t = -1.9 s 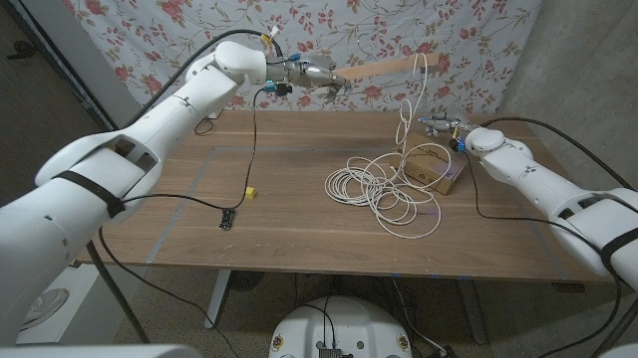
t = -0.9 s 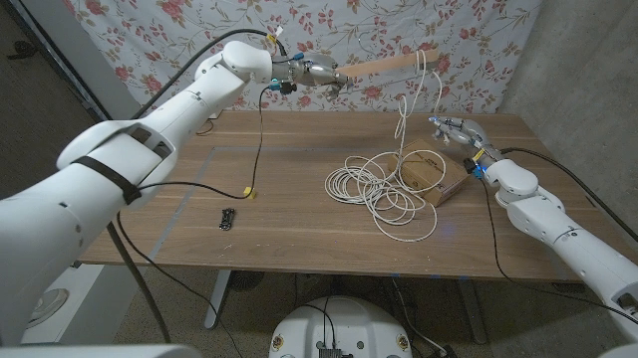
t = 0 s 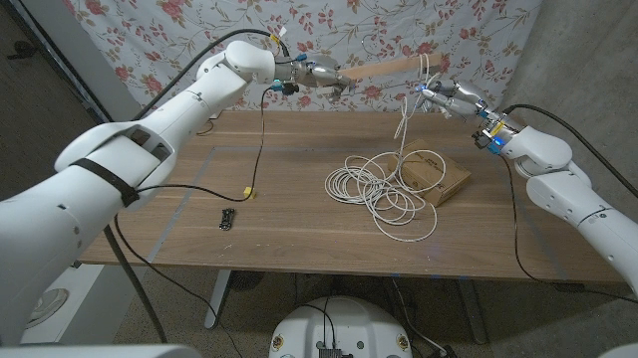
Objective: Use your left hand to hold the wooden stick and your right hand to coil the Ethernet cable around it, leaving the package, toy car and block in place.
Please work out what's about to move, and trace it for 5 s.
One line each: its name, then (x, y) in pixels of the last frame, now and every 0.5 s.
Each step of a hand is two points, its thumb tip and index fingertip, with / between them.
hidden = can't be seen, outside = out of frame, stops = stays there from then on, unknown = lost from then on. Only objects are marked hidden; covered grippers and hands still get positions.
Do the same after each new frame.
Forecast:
wooden stick: (383, 69) (381, 73) (372, 70) (370, 76) (357, 86) (358, 83) (364, 99) (363, 91) (364, 94) (364, 112) (362, 106)
left robot hand: (350, 88)/(353, 83) (350, 94)/(353, 87) (340, 105)/(351, 99) (336, 109)/(349, 103) (334, 118)/(345, 113) (339, 121)/(347, 115) (345, 122)/(351, 116) (344, 125)/(352, 118) (347, 124)/(354, 118) (350, 122)/(354, 114) (349, 116)/(352, 109)
right robot hand: (422, 93)/(418, 88) (405, 78)/(398, 76) (390, 47)/(382, 45) (384, 40)/(376, 39) (360, 54)/(351, 59) (354, 39)/(348, 45) (390, 52)/(382, 55) (366, 37)/(358, 42) (348, 10)/(339, 12) (349, 14)/(338, 4) (349, 16)/(343, 6)

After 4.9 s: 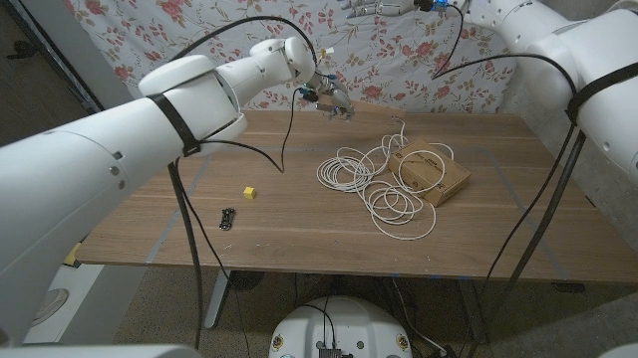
wooden stick: (362, 107) (365, 99) (368, 90) (371, 82) (366, 90) (357, 104) (349, 117) (344, 126) (347, 144) (344, 147) (343, 150)
left robot hand: (349, 117)/(352, 110) (352, 111)/(354, 104) (354, 105)/(356, 98) (357, 98)/(358, 92) (353, 107)/(354, 100) (348, 120)/(348, 113) (341, 131)/(340, 125) (337, 140)/(330, 135) (337, 143)/(328, 147) (339, 130)/(330, 139) (334, 106)/(326, 109)
right robot hand: (348, 16)/(342, 6) (352, 17)/(346, 7) (357, 18)/(351, 7) (361, 19)/(355, 8) (368, 18)/(361, 7) (371, 19)/(363, 6) (371, 20)/(363, 7) (369, 21)/(361, 9) (366, 23)/(359, 10) (365, 24)/(358, 11) (372, 33)/(365, 15)

